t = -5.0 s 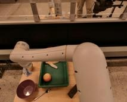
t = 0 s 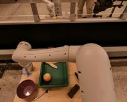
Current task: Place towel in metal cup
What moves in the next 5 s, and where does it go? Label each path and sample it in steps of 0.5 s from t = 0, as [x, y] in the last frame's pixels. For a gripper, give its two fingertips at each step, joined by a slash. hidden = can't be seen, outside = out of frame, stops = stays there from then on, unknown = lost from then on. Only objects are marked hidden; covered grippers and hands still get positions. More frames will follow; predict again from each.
crumpled blue towel: [27, 72] [27, 72] [27, 72] [28, 72] [27, 70] stops
robot's right gripper: [27, 67]/[26, 67] [27, 67]/[26, 67] [28, 67]/[27, 67] [28, 67]/[27, 67] [28, 66]/[27, 65] [28, 65]/[27, 64] [28, 64]/[27, 64] [28, 64]/[27, 63] [28, 64]/[28, 63] [29, 64]/[28, 64] [29, 65]/[28, 65]

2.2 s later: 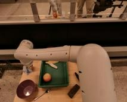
crumpled blue towel: [27, 69] [27, 70] [28, 70] [28, 70] [28, 70] [28, 70] [28, 69] [28, 68] [28, 68] stops
robot's right gripper: [28, 65]/[27, 65] [28, 64]/[27, 64] [28, 64]/[27, 63] [28, 64]/[27, 63] [29, 64]/[28, 64] [29, 65]/[28, 64] [29, 64]/[28, 64] [28, 63]/[28, 63] [28, 63]/[27, 63] stops

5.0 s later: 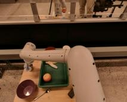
robot's right gripper: [29, 63]/[28, 62] [32, 64]/[27, 58] [33, 66]/[26, 56] [33, 66]/[26, 56] [33, 65]/[25, 56] stops

